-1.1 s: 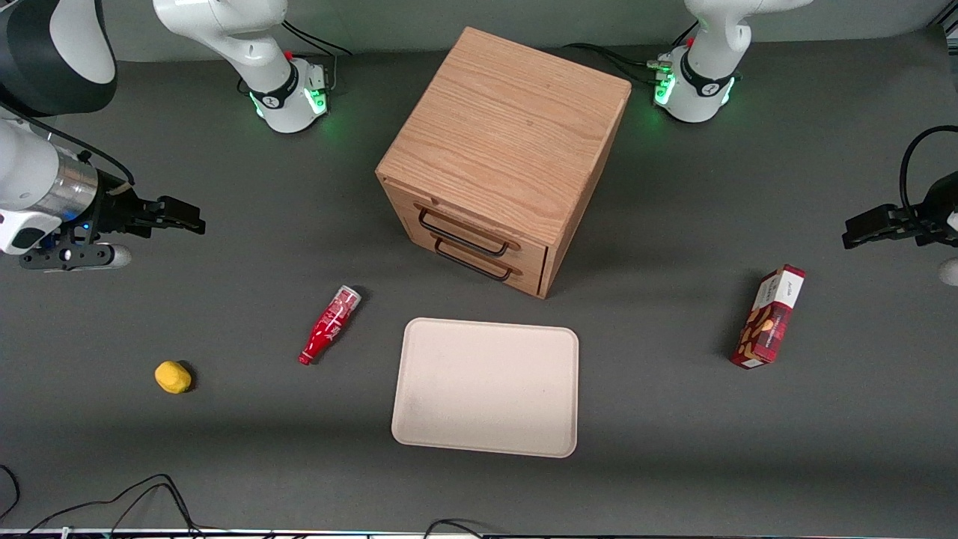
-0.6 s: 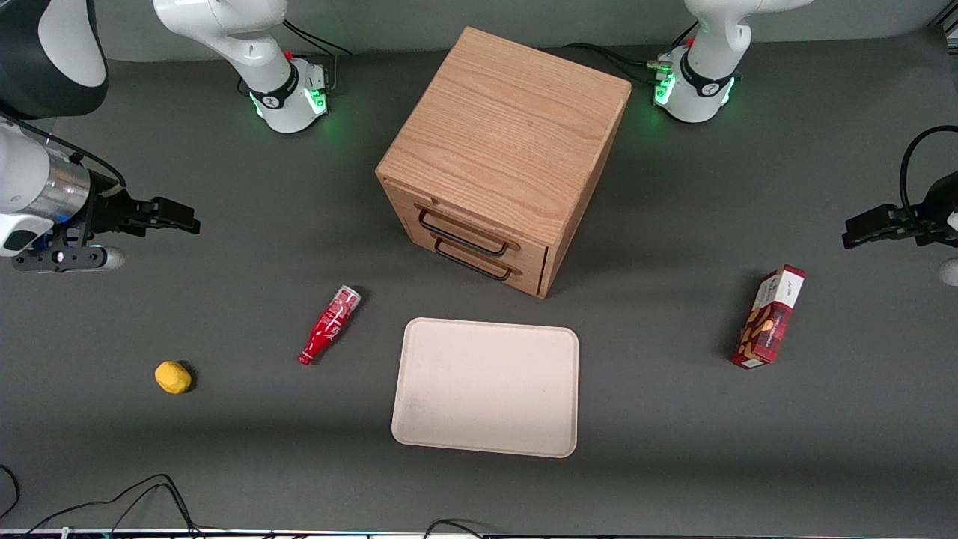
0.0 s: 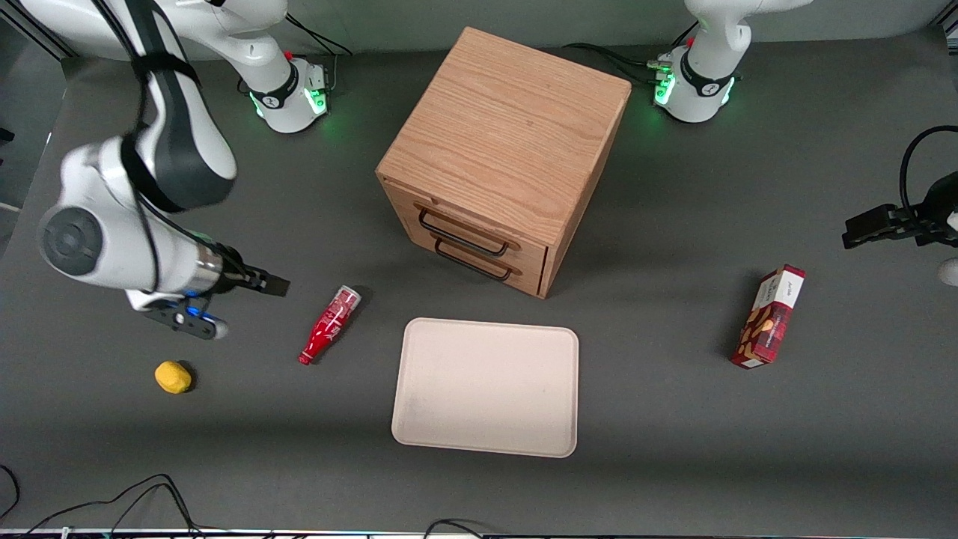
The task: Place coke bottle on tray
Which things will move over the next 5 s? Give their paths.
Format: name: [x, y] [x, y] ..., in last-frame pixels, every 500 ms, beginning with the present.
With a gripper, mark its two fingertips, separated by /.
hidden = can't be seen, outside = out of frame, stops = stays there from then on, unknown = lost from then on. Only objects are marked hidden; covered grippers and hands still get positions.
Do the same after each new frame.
red coke bottle: [331, 323] [331, 323] [331, 323] [331, 323] [331, 324] [333, 324] [317, 316] [284, 298] [254, 286] [288, 322] [372, 366]
gripper: [244, 271]/[286, 286] [287, 301]/[324, 319] [316, 310]/[349, 329] [319, 312]/[351, 331] [319, 313]/[351, 331] [328, 317]/[346, 328] [327, 318]/[345, 329] [291, 303]/[312, 315] [233, 269]/[259, 281] [278, 311]/[305, 322] [361, 357]/[386, 364]

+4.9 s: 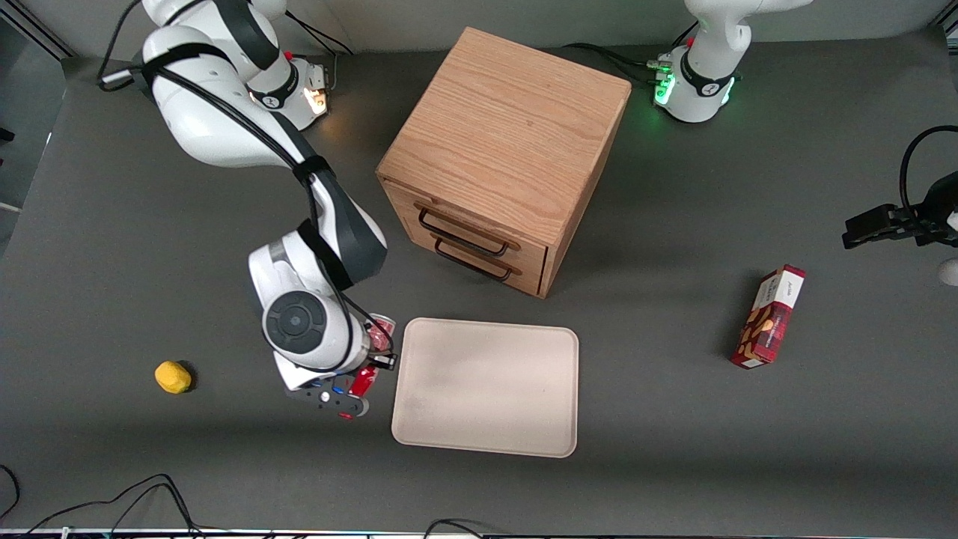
red coke bottle: [368, 364] [399, 379] [415, 382] stops
gripper: [357, 355]/[382, 362] [392, 372]/[416, 378] [405, 375]/[429, 377] [406, 375]/[429, 374] [403, 375]/[427, 375] [392, 377]/[433, 377] [368, 371]/[411, 373] [304, 339]/[350, 343] [232, 296]/[281, 301] [195, 268]/[245, 270] [168, 254]/[218, 259]

